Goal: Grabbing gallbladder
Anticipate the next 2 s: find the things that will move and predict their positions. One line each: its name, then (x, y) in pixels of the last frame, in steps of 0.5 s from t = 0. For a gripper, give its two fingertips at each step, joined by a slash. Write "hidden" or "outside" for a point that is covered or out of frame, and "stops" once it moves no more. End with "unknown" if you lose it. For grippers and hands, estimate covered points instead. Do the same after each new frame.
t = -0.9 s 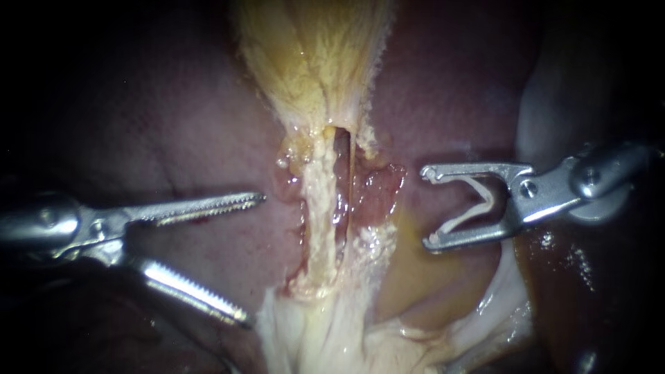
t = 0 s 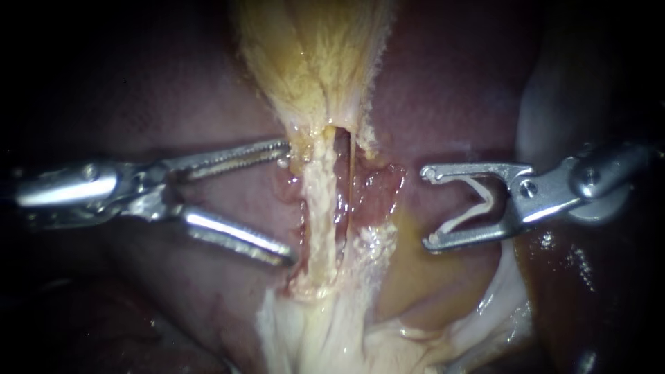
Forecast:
left gripper: (288, 149)/(294, 259) (293, 116)/(310, 209) (301, 119)/(316, 161) (294, 124)/(297, 142) (274, 118)/(274, 135)

